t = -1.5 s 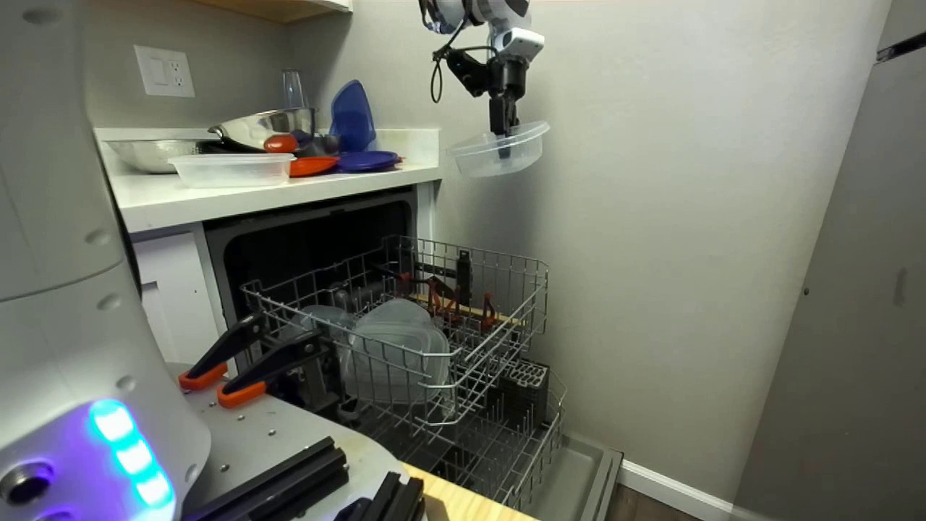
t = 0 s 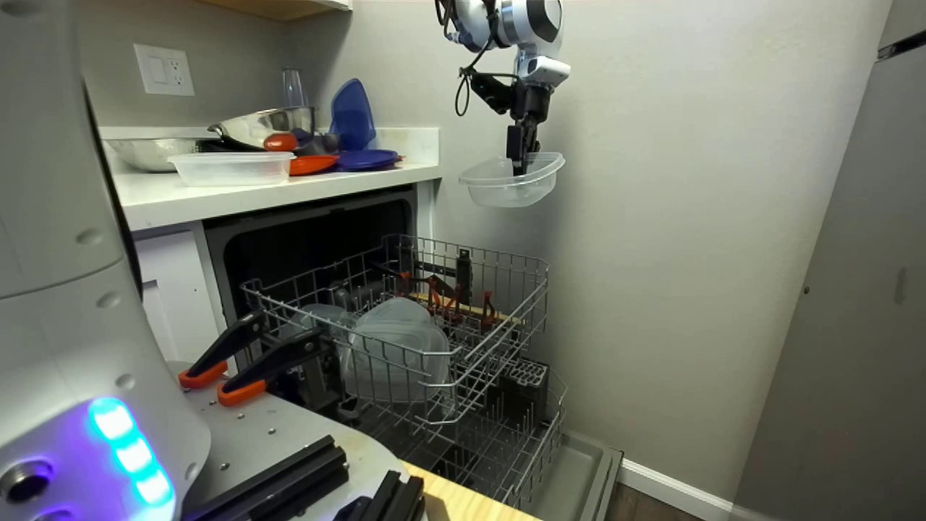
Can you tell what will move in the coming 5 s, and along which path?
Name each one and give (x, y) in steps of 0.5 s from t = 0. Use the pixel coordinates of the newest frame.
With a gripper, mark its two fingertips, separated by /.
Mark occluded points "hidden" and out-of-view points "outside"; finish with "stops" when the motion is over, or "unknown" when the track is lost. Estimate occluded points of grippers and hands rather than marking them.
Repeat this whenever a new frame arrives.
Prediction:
small clear plastic container: (512, 179) (500, 179) (470, 177) (435, 174) (409, 166) (399, 150) (380, 152) (366, 153) (345, 153) (322, 155) (320, 156)
orange plate: (304, 165) (304, 165) (304, 165) (304, 165) (304, 165) (304, 165) (304, 165) (303, 165) (294, 165) (284, 166) (284, 166)
gripper: (519, 182)/(520, 183) (517, 182)/(518, 183) (484, 176)/(486, 177) (463, 175)/(465, 175) (443, 169)/(445, 169) (433, 156)/(435, 157) (413, 163)/(415, 164) (401, 163)/(403, 164) (380, 164)/(382, 165) (354, 168)/(356, 169) (353, 168)/(355, 169)

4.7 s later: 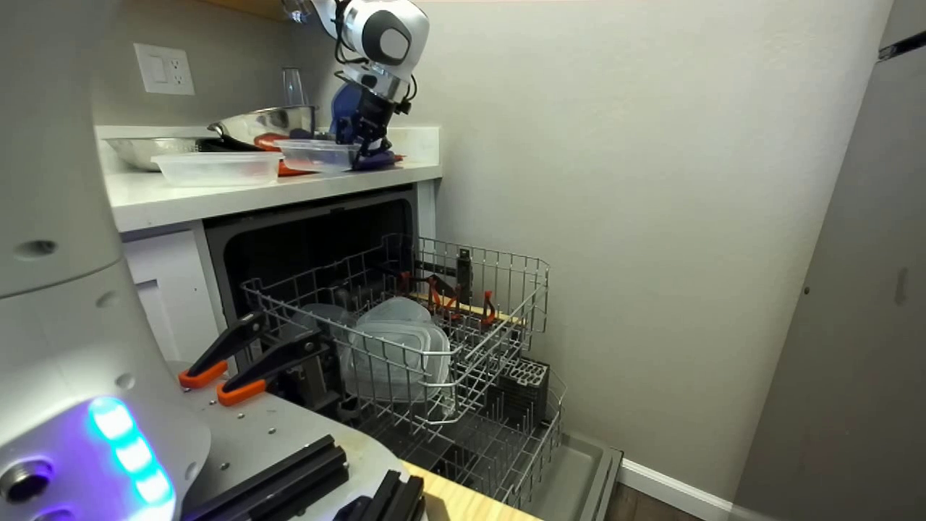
gripper: (350, 168)/(353, 169) (359, 166)/(361, 167) (368, 169)/(370, 170) (363, 170)/(365, 171) (360, 172)/(366, 174) (351, 169)/(374, 178) (351, 152)/(385, 166) (344, 126)/(380, 137) (345, 106)/(382, 114) (357, 97)/(394, 104) (357, 97)/(393, 105)

